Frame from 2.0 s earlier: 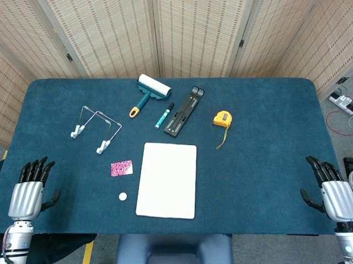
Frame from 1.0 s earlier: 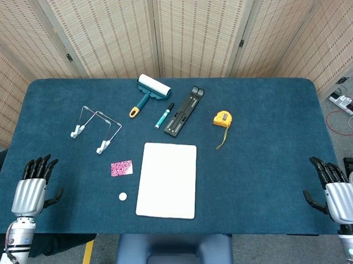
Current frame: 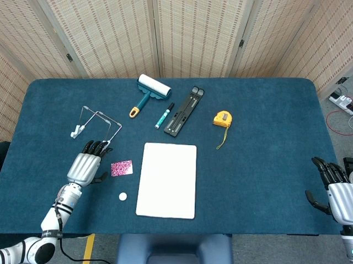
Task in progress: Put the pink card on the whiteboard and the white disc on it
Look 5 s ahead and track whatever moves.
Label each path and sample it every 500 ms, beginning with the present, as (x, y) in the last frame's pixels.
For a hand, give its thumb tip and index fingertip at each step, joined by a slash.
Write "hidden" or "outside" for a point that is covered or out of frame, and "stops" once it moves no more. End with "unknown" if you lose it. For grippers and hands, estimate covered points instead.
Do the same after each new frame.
pink patterned card: (122, 168) (122, 168) (122, 168) (122, 168) (122, 168) (124, 169) (133, 168) (153, 171) (161, 176) stops
left robot hand: (106, 173)/(113, 149) (116, 177)/(121, 157) (119, 178)/(124, 160) (119, 177)/(123, 160) (119, 177)/(123, 160) (121, 176)/(125, 160) (129, 176)/(134, 158) (148, 179)/(155, 161) (155, 183)/(162, 164) (144, 186)/(152, 166) (128, 194)/(135, 176)
right robot hand: (306, 191)/(312, 158) (307, 190)/(313, 158) (308, 190)/(313, 158) (308, 190)/(314, 158) (308, 190)/(314, 158) (309, 190)/(315, 158) (309, 191)/(315, 159) (312, 192)/(319, 160) (312, 192)/(320, 159) (310, 191)/(317, 159) (308, 191)/(314, 159)

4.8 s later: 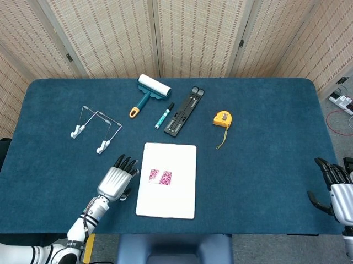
small white disc: (123, 196) (123, 196) (123, 196) (123, 196) (123, 196) (132, 190) (153, 183) (160, 179) (163, 177) stops
left robot hand: (130, 190)/(138, 170) (123, 201)/(131, 183) (120, 204)/(127, 188) (121, 202)/(126, 187) (121, 202)/(126, 187) (130, 195)/(135, 180) (151, 187)/(157, 173) (158, 183)/(165, 168) (160, 182)/(168, 165) (142, 173)/(149, 151) (97, 173)/(98, 148)

